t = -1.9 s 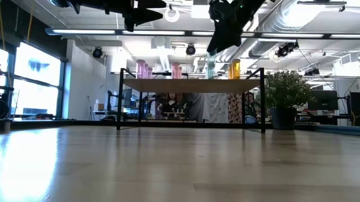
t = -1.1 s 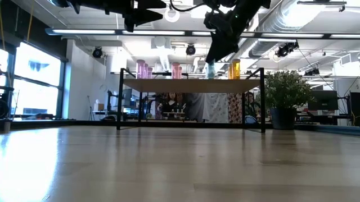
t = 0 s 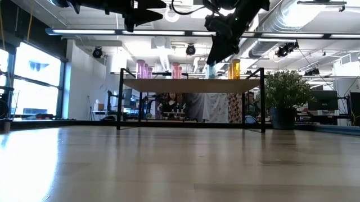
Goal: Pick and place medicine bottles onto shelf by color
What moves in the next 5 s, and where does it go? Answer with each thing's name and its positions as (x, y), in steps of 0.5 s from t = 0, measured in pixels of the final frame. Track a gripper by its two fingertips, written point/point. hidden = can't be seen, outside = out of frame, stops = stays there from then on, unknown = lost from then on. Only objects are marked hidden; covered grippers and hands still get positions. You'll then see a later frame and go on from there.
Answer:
robot's right gripper: (208, 64)/(210, 66) (208, 65)/(210, 66) (208, 64)/(211, 66) (208, 65)/(212, 67) (207, 65)/(212, 67) (207, 65)/(212, 67) (206, 55)/(211, 58) (211, 35)/(213, 42) (212, 48)/(213, 54) (210, 58)/(213, 62) (209, 59)/(211, 62)

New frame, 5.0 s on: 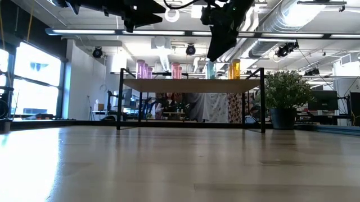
robot's left gripper: (163, 19)/(166, 12) (161, 29)/(164, 20) (153, 31)/(155, 20) (113, 48)/(116, 28) (37, 46)/(44, 17) outside outside outside outside outside outside
robot's right gripper: (209, 59)/(211, 62) (205, 52)/(208, 56) (200, 40)/(205, 45) (199, 35)/(204, 41) (198, 34)/(204, 40) (200, 33)/(205, 40) stops

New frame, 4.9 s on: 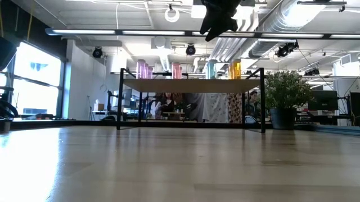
pink medicine bottle: hidden hidden (93, 72) (136, 54) (164, 36) (164, 39) (169, 47) (174, 56) (175, 64) (175, 68) (176, 69)
robot's left gripper: outside outside (82, 86)/(90, 77) (145, 56)/(152, 48) (169, 31)/(175, 25) (163, 35)/(170, 31) (172, 45)/(179, 44) (175, 55)/(181, 54) (174, 59)/(180, 59) (175, 64)/(181, 63) (175, 64)/(181, 63)
robot's right gripper: (201, 34)/(206, 41) (202, 34)/(206, 41) (201, 34)/(206, 41) (199, 29)/(203, 38) (201, 7)/(204, 18) outside/(210, 8) (208, 7)/(212, 13) stops

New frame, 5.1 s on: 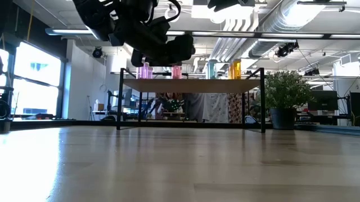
robot's left gripper: (175, 64)/(181, 63) (175, 64)/(181, 63) (175, 65)/(181, 64) (173, 66)/(179, 66) (174, 68)/(180, 67) (173, 70)/(182, 69) (170, 68)/(179, 68) (169, 66)/(179, 66) (170, 59)/(180, 59) (170, 43)/(179, 39) (158, 12)/(163, 1)

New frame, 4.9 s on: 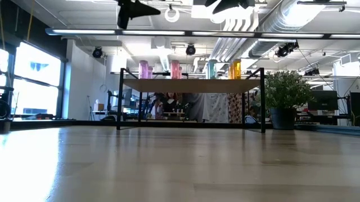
robot's left gripper: (162, 13)/(166, 2) (151, 22)/(154, 12) (143, 19)/(142, 8) (139, 23)/(138, 14) (136, 26)/(134, 16) (117, 30)/(115, 20) (100, 34)/(97, 24) (98, 57)/(97, 49) stops
robot's right gripper: (206, 7)/(212, 14) (189, 1)/(196, 10) outside/(190, 0) (173, 5)/(179, 15) (172, 16)/(178, 26) outside outside outside outside outside/(260, 6) (270, 16)/(270, 28)

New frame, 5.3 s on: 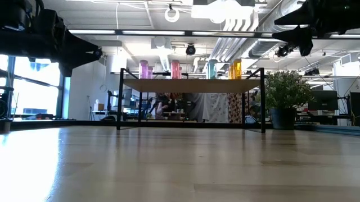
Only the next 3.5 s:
robot's right gripper: (273, 25)/(271, 37) (281, 36)/(275, 49) (290, 53)/(284, 65) (289, 56)/(285, 69) stops

